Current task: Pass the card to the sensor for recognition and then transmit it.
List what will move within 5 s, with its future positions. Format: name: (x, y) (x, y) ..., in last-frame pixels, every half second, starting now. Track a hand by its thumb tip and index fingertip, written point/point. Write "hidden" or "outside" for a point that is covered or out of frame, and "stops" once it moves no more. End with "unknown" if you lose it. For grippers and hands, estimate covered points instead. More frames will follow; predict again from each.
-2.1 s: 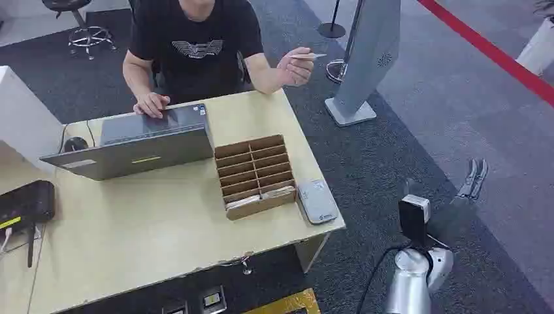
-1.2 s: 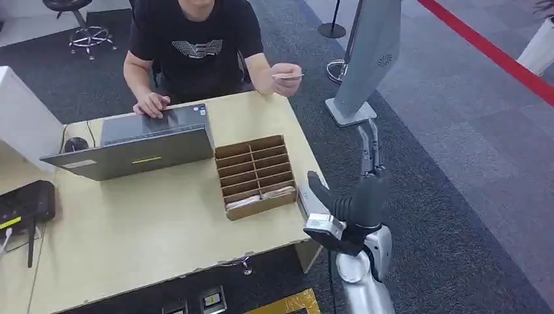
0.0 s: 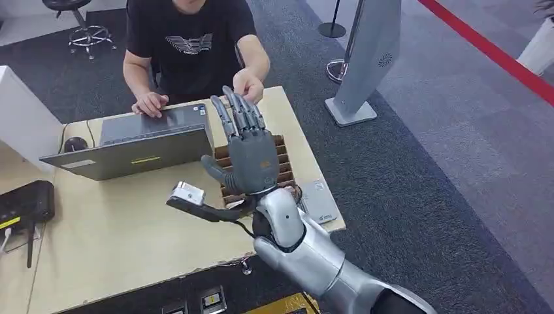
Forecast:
small printed card: (231, 101) (216, 102) hidden hidden hidden (249, 147) (280, 149) (311, 150) (322, 157) (303, 172) (305, 181)
robot hand: (204, 158)/(213, 96) (199, 164)/(190, 109) (209, 171)/(192, 118) (220, 161)/(209, 125) (231, 152)/(225, 131) (250, 146)/(248, 135) (281, 146)/(280, 135) (312, 146)/(312, 135) (324, 153)/(323, 142) (306, 169)/(302, 162) (308, 178)/(305, 170)
human hand on the right: (238, 95)/(244, 101) (225, 105)/(231, 109) (233, 123)/(238, 131) (234, 126)/(240, 135) (235, 129)/(242, 138) (233, 127)/(240, 137) (228, 120)/(232, 130) (223, 112)/(225, 122) (220, 108)/(220, 117) stops

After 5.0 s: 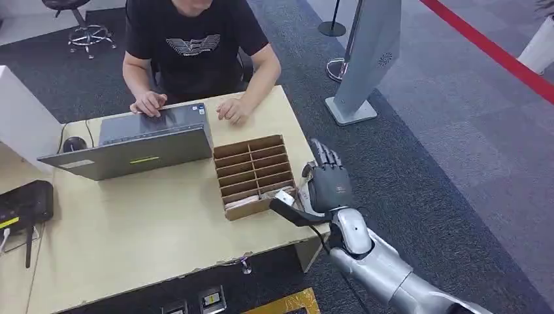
small printed card: (305, 181) (317, 180) (330, 179) (329, 186) (321, 194) (315, 199) (310, 201) (309, 201) (312, 176) (315, 146) (267, 128)
robot hand: (308, 178)/(305, 170) (321, 177)/(318, 170) (334, 177)/(332, 170) (334, 183)/(331, 176) (328, 191)/(324, 183) (321, 197)/(316, 189) (315, 200)/(311, 192) (314, 200)/(309, 192) (316, 180)/(310, 171) (318, 156)/(311, 144) (272, 138)/(262, 125)
human hand on the right: (219, 108)/(219, 119) (219, 108)/(219, 119) (218, 108)/(219, 119) (218, 109)/(219, 119) (218, 109)/(219, 119) (218, 109)/(219, 119) (218, 109)/(219, 119) (218, 109)/(219, 119) (220, 107)/(221, 117) (223, 104)/(224, 114) (227, 87)/(232, 96)

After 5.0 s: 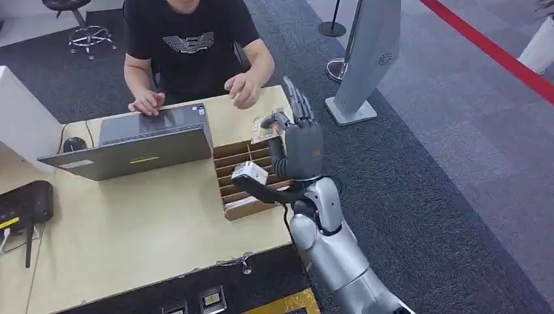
small printed card: (267, 128) (248, 123) (242, 129) (225, 94) (229, 106) stops
robot hand: (272, 138)/(262, 125) (255, 132)/(244, 120) (247, 135)/(238, 123) (220, 154)/(239, 101) (248, 172)/(259, 123) (256, 198)/(257, 148) (245, 223)/(235, 173) (237, 243)/(220, 192) (247, 237)/(234, 188) (256, 231)/(249, 184) (266, 222)/(265, 177)
human hand on the right: (227, 87)/(232, 96) (214, 98)/(227, 111) (223, 111)/(233, 125) (231, 85)/(234, 94) (233, 101)/(238, 107) (218, 81)/(222, 86) (197, 38)/(197, 43) (179, 7)/(177, 11) (176, 18)/(173, 25) (172, 30)/(170, 39) (169, 36)/(170, 48)

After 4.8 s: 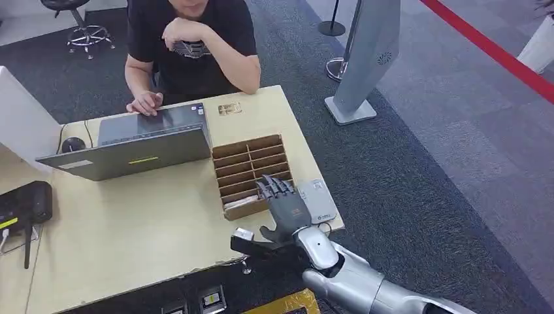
robot hand: (261, 228)/(257, 182) (274, 213)/(276, 168) (284, 208)/(287, 162) (273, 212)/(275, 166) (274, 212)/(276, 167) (275, 212)/(276, 168) (276, 211)/(277, 172) (276, 208)/(278, 178) (277, 206)/(280, 183) (278, 203)/(279, 184) (280, 195)/(276, 188)
human hand on the right: (170, 36)/(168, 48) (168, 36)/(174, 48) (165, 35)/(174, 48) (167, 35)/(173, 47) (169, 36)/(176, 48) (171, 38)/(178, 50) stops

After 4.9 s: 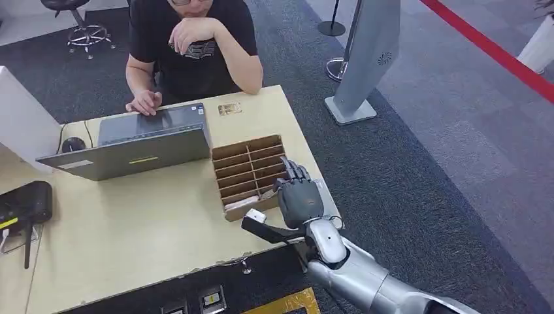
robot hand: (280, 195)/(275, 187) (283, 196)/(279, 190) (283, 193)/(279, 186) (285, 197)/(281, 190) (287, 200)/(283, 192) (288, 201)/(284, 193) (283, 201)/(283, 178) (278, 208)/(283, 165) (268, 207)/(277, 161) (266, 208)/(275, 163) (277, 211)/(282, 167)

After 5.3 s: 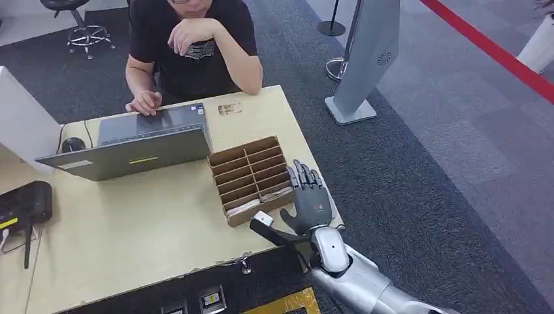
robot hand: (283, 210)/(288, 167) (269, 213)/(270, 167) (264, 216)/(264, 169) (262, 219)/(260, 172) (267, 220)/(266, 174) (271, 218)/(269, 177) (272, 214)/(270, 182) (272, 213)/(271, 188) (276, 213)/(276, 189) (279, 213)/(280, 191) (280, 209)/(279, 198)

